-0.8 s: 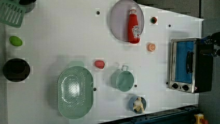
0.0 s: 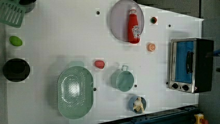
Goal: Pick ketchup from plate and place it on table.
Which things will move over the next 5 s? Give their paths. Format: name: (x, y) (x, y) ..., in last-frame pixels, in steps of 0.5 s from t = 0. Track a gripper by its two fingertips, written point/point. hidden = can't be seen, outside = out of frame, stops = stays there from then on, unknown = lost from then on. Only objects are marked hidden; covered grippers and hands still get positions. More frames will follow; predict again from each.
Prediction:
red ketchup bottle: (134, 27) (134, 27) (134, 27) (134, 27) (134, 27) (137, 26) (152, 26) (189, 30) (190, 49) (173, 57) (155, 62)
black robot gripper: (213, 54)/(216, 70) (164, 45)/(177, 53) (142, 44)/(154, 47) (134, 31)/(146, 34) (129, 32)/(140, 34) (128, 32)/(139, 34) (142, 32)/(153, 34) (177, 35)/(188, 36) (179, 52)/(190, 55) (166, 59)/(177, 62) (153, 62)/(164, 67)

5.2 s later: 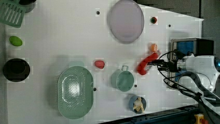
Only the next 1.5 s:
black robot gripper: (147, 63)/(158, 69) (160, 58)/(170, 66) (184, 53)/(191, 64) (202, 48)/(205, 61)

